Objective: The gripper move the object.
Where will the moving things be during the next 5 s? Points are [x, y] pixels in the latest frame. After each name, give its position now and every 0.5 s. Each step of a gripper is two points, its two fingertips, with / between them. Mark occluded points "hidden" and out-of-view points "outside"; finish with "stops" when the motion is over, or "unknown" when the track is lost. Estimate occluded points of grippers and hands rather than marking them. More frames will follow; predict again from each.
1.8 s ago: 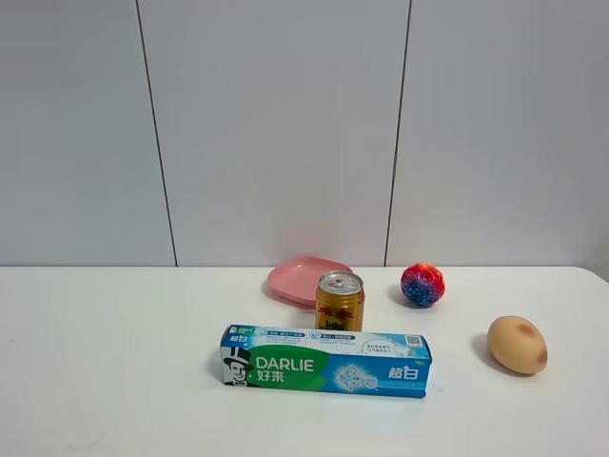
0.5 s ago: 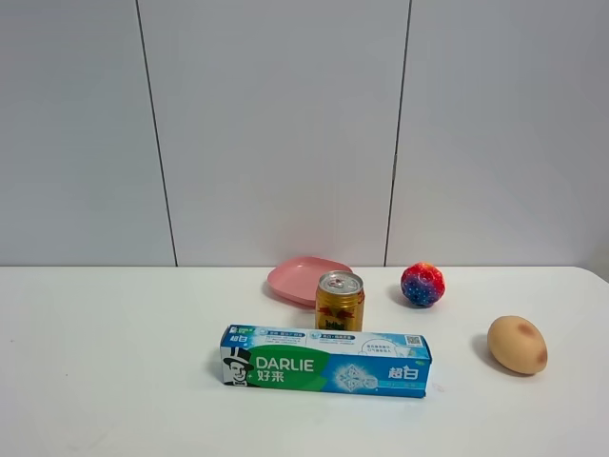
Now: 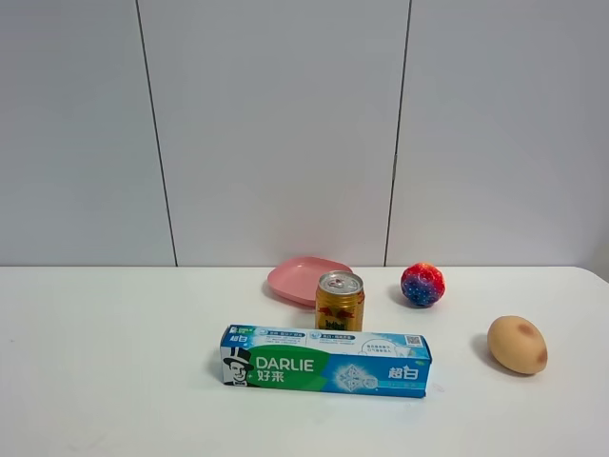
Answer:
black robot gripper: outside outside outside [251, 94]/[312, 110] [297, 186]/[360, 203] [310, 247]/[372, 268] [311, 263]/[371, 287] [311, 285]/[367, 313] [314, 288]/[369, 315] [314, 299]/[368, 327] [317, 303]/[362, 328]

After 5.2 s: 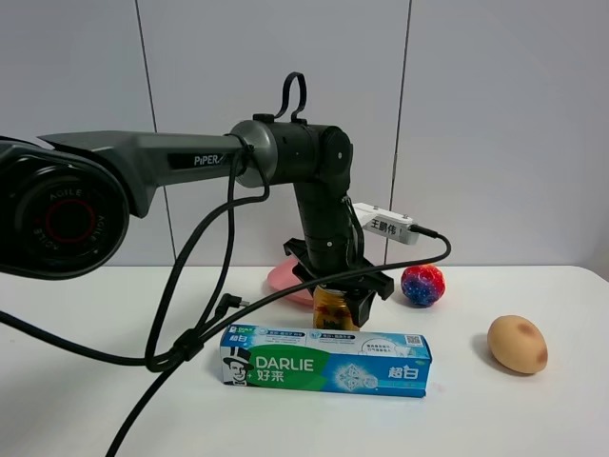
gold Red Bull can: [337, 306] [302, 197] [206, 170] [202, 212] [199, 250] [202, 265] stops
black robot gripper: [319, 304]/[359, 327] [281, 184]/[327, 209] [186, 162]/[229, 179] [183, 206]/[224, 219] [181, 246]/[220, 256] [183, 259]/[221, 271] [180, 253]/[221, 267] [174, 230]/[215, 244] outside outside outside

